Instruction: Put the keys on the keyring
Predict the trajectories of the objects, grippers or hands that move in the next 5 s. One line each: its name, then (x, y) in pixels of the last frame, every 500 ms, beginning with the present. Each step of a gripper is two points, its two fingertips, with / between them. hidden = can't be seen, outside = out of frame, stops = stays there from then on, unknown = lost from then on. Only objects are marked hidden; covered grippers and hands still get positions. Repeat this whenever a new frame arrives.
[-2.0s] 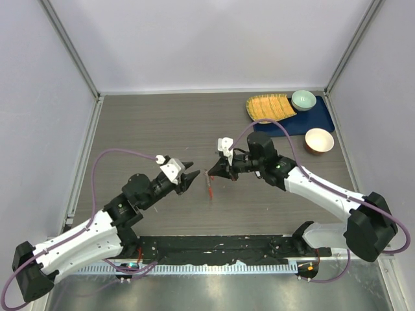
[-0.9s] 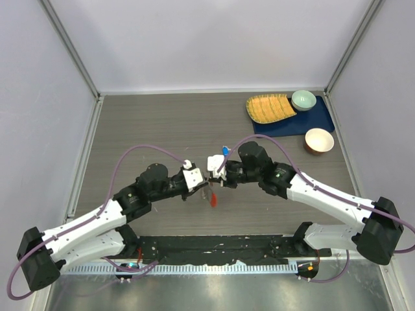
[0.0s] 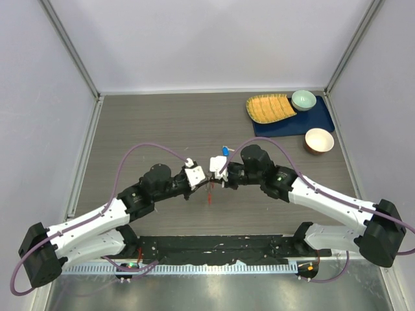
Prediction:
metal keyring holder with red handle: (209, 192) (207, 192) (206, 185) (205, 190) (202, 191) (199, 192) (199, 192) (201, 192) (205, 194) stops
key with red tag: (213, 185) (206, 184) (207, 180) (207, 181) (206, 182) (205, 182) (204, 181) (205, 182) (207, 184) stops
robot's left gripper: (208, 180)/(208, 180) (201, 180)/(201, 180) (202, 175)/(202, 175) (202, 175)/(202, 175) (202, 175)/(202, 175) (205, 174)/(205, 174) (202, 174)/(202, 174) (203, 177)/(203, 177) (205, 179)/(205, 179) stops

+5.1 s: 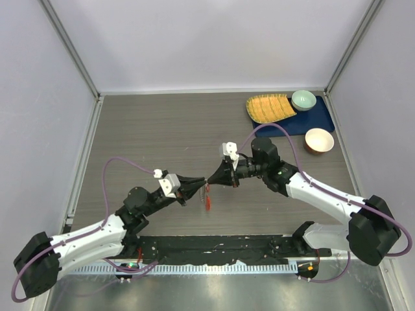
metal keyring holder with red handle: (206, 196) (210, 181) (214, 185) (214, 185) (209, 192) (211, 194) (212, 195) (209, 197) (207, 196) (206, 194) (205, 192)
key with red tag: (207, 187) (211, 177) (213, 180) (216, 180) (215, 182) (214, 187) (213, 188) (211, 190) (210, 190) (208, 187) (206, 183)
robot's left gripper: (205, 178)/(206, 180) (195, 170)/(199, 176) (195, 178)/(200, 185) (191, 180)/(197, 188) (191, 175)/(198, 183) (201, 180)/(204, 185) (205, 180)/(207, 185) (205, 180)/(207, 183) (206, 181)/(207, 183) (207, 182)/(207, 182) (202, 178)/(202, 178)
robot's right gripper: (208, 180)/(208, 180) (208, 169)/(208, 169) (212, 172)/(212, 172) (213, 169)/(213, 169) (214, 174)/(214, 174) (213, 179)/(213, 179) (212, 181)/(212, 181) (210, 182)/(210, 182) (209, 182)/(209, 182) (209, 183)/(209, 183) (210, 184)/(210, 180)

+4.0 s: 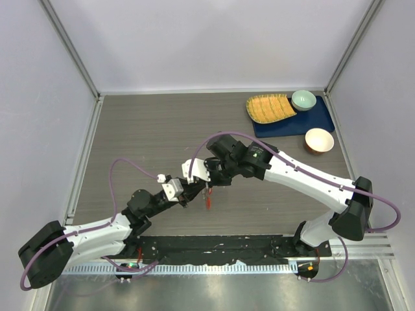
metal keyring holder with red handle: (207, 196) (206, 194) (205, 192) (204, 189) (202, 190) (202, 190) (202, 190) (202, 191) (202, 192) (207, 187) (195, 193)
key with red tag: (210, 190) (208, 187) (206, 183) (204, 180) (204, 181) (203, 181) (203, 180) (202, 180) (202, 179) (202, 174) (200, 181)
robot's left gripper: (206, 181)/(207, 183) (207, 182)/(207, 182) (202, 177)/(202, 177) (199, 174)/(199, 174) (200, 174)/(200, 174) (200, 174)/(200, 174) (200, 174)/(200, 174) (200, 174)/(200, 174) (202, 175)/(202, 175) (201, 173)/(201, 173) (199, 173)/(199, 173)
robot's right gripper: (209, 182)/(209, 182) (209, 183)/(209, 183) (211, 184)/(211, 179) (209, 182)/(211, 176) (204, 173)/(206, 167) (205, 175)/(207, 168) (205, 178)/(207, 170) (203, 178)/(203, 178) (200, 181)/(200, 181) (199, 182)/(200, 178) (210, 170)/(212, 164)

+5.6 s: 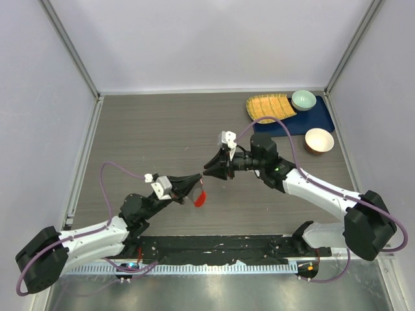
metal keyring holder with red handle: (197, 194) (204, 195) (212, 193) (213, 192) (213, 190) (212, 193) (211, 194) stops
key with red tag: (201, 181) (204, 183) (209, 185) (212, 186) (214, 187) (214, 187) (213, 186) (211, 183) stops
robot's left gripper: (201, 175)/(201, 175) (202, 176)/(202, 176) (208, 178)/(208, 178) (213, 179)/(213, 179) (213, 180)/(213, 180) (213, 180)/(213, 180) (213, 181)/(213, 181) (210, 177)/(210, 177) stops
robot's right gripper: (203, 173)/(204, 167) (201, 177)/(201, 171) (206, 179)/(207, 174) (211, 181)/(213, 177) (212, 182)/(213, 178) (211, 183)/(213, 178) (213, 183)/(215, 177) (213, 193)/(214, 186) (208, 189)/(212, 176) (209, 186)/(215, 173) (205, 184)/(211, 172)

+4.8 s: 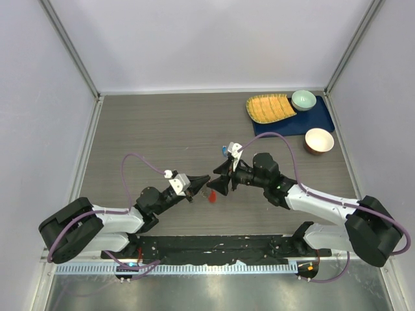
metal keyring holder with red handle: (209, 192) (208, 191) (209, 185) (207, 184) (204, 186) (203, 186) (203, 186) (202, 186) (201, 188) (199, 190) (198, 192)
key with red tag: (210, 182) (210, 182) (211, 179) (210, 182) (207, 187) (206, 188) (206, 188) (205, 189) (202, 187) (198, 184) (199, 183)
robot's left gripper: (209, 176)/(209, 176) (209, 175)/(209, 175) (204, 174)/(205, 175) (184, 164)/(192, 170) (192, 170)/(202, 173) (194, 176)/(202, 178) (198, 178)/(202, 179) (201, 178)/(201, 178) (196, 177)/(196, 177) stops
robot's right gripper: (207, 184)/(213, 171) (205, 184)/(208, 179) (207, 178)/(207, 178) (209, 179)/(210, 179) (207, 179)/(207, 179) (206, 180)/(206, 179) (206, 180)/(206, 180) (205, 180)/(205, 180) (204, 191)/(206, 184) (208, 184)/(212, 174) (203, 183)/(205, 173)

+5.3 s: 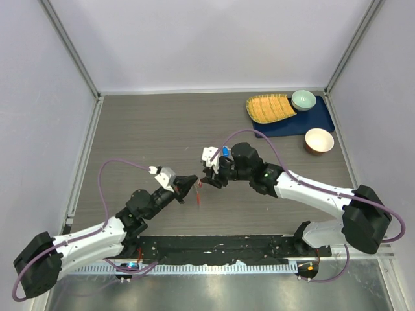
metal keyring holder with red handle: (198, 194) (202, 192) (203, 192) (201, 193) (199, 190) (193, 190) (191, 184) (182, 160) (179, 148) (182, 159) (179, 172)
key with red tag: (200, 184) (201, 182) (201, 181) (202, 182) (201, 183) (194, 179) (191, 172) (182, 152) (178, 140) (180, 154) (175, 175)
robot's left gripper: (196, 176)/(196, 176) (198, 176)/(198, 176) (199, 175)/(199, 175) (199, 175)/(199, 175) (196, 172)/(196, 172) (190, 170)/(190, 170) (188, 166)/(188, 166) (181, 148)/(181, 148) (167, 125)/(167, 125) (168, 150)/(168, 150) (167, 185)/(168, 185)
robot's right gripper: (201, 180)/(203, 171) (202, 178)/(202, 175) (202, 180)/(202, 180) (201, 182)/(201, 182) (202, 179)/(202, 179) (201, 180)/(205, 170) (204, 171)/(218, 156) (216, 160)/(234, 149) (222, 159)/(242, 150) (223, 161)/(243, 152) (222, 166)/(241, 156)

